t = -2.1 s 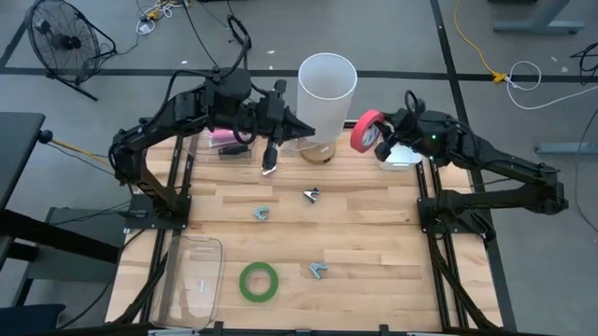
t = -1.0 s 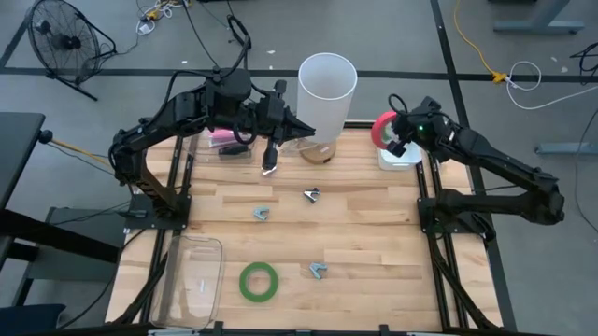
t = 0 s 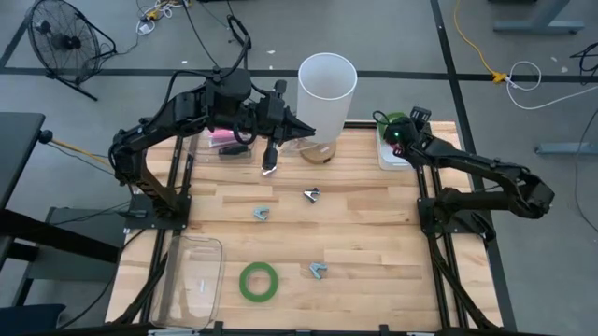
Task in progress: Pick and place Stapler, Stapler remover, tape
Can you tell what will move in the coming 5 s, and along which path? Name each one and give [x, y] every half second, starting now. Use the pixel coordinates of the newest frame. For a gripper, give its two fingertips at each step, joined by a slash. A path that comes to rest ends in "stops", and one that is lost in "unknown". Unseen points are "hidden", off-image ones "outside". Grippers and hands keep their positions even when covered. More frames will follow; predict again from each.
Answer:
robot's right gripper: [408, 125]/[410, 121] [403, 132]/[404, 128] [401, 135]/[406, 125] [399, 135]/[404, 124] [394, 146]/[399, 134] [395, 148]/[400, 136] [397, 149]/[403, 136] [385, 147]/[392, 135] [363, 168]/[367, 155] [352, 182]/[354, 167] [339, 198]/[339, 183]

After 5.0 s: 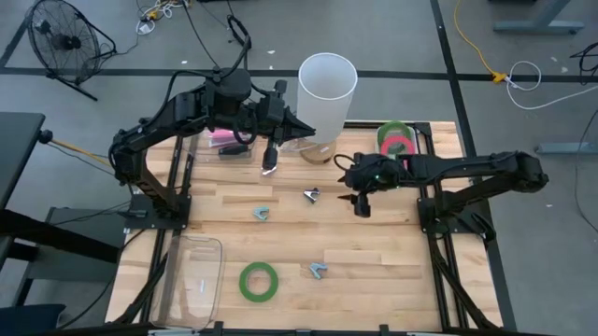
robot's right gripper: [339, 198]/[339, 183] [339, 225]/[336, 209] [328, 216]/[330, 200] [323, 213]/[329, 192] [319, 208]/[325, 185] [314, 208]/[321, 186] [316, 206]/[323, 185] [317, 207]/[323, 185] [314, 203]/[320, 180] stops

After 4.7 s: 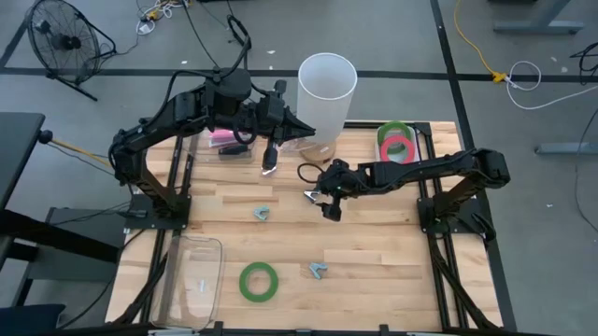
robot's left gripper: [315, 131]/[314, 133] [315, 131]/[314, 133] [316, 129]/[316, 131] [314, 138]/[314, 140] [298, 162]/[298, 163] [280, 219]/[279, 222] [271, 242]/[265, 257] [268, 255]/[262, 271] [267, 259]/[261, 278] [265, 257]/[260, 274] [264, 266]/[262, 271]
robot's right gripper: [317, 205]/[322, 181] [321, 204]/[325, 180] [335, 194]/[339, 169] [335, 195]/[339, 170] [329, 201]/[333, 177] [332, 195]/[337, 171] [342, 204]/[342, 178] [352, 191]/[355, 164] stops

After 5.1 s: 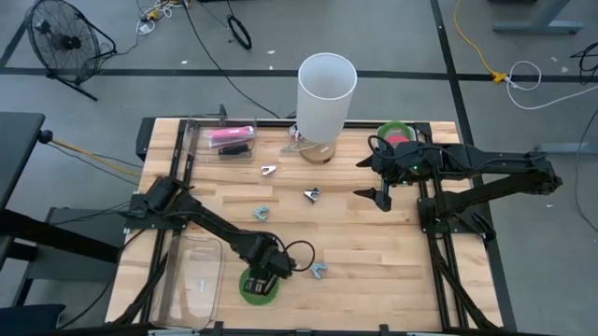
green tape roll: [259, 285] [264, 265] [291, 215] [334, 169] [349, 156] [356, 153] [360, 151] [360, 151] [360, 152] [367, 150] [374, 148]
robot's left gripper: [264, 267]/[263, 273] [271, 247]/[269, 253] [294, 196]/[293, 202] [330, 146]/[331, 153] [354, 125]/[355, 132] [357, 126]/[358, 133] [357, 126]/[358, 134] [357, 127]/[358, 135] [356, 121]/[359, 136] [328, 119]/[332, 141] [304, 118]/[308, 138]
robot's right gripper: [354, 192]/[357, 166] [354, 185]/[360, 160] [366, 177]/[372, 151] [377, 181]/[376, 154] [375, 172]/[371, 144] [360, 186]/[351, 157] [357, 181]/[351, 163] [355, 175]/[353, 168] [355, 175]/[353, 169] [353, 173]/[352, 166] [357, 169]/[357, 163]

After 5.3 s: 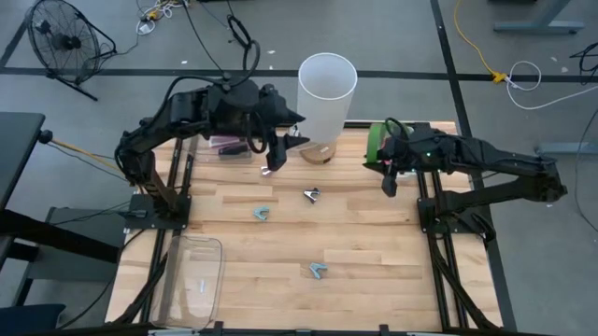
green tape roll: [378, 147] [389, 143] [397, 142] [398, 143] [397, 147] [397, 152] stops
robot's left gripper: [304, 120]/[308, 140] [305, 120]/[309, 140] [306, 121]/[309, 140] [306, 120]/[309, 140] [306, 121]/[309, 140] [306, 121]/[309, 140] [296, 134]/[299, 152] [287, 164]/[287, 182] [294, 179]/[294, 195] [302, 191]/[302, 208] [275, 206]/[274, 222]
robot's right gripper: [363, 164]/[365, 158] [373, 159]/[376, 154] [388, 152]/[391, 149] [386, 157]/[390, 153] [384, 157]/[394, 150] [372, 154]/[386, 145] [349, 164]/[355, 153] [348, 173]/[353, 160] stops

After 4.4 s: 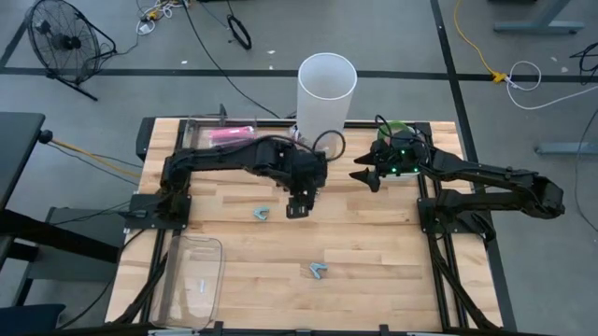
robot's left gripper: [308, 184]/[308, 201] [280, 208]/[278, 224] [258, 194]/[257, 210] [262, 185]/[260, 207] [270, 172]/[270, 195] [266, 187]/[263, 208] [265, 202]/[260, 223] [267, 205]/[261, 225] [267, 206]/[262, 226] [265, 212]/[263, 221] [272, 211]/[271, 216]

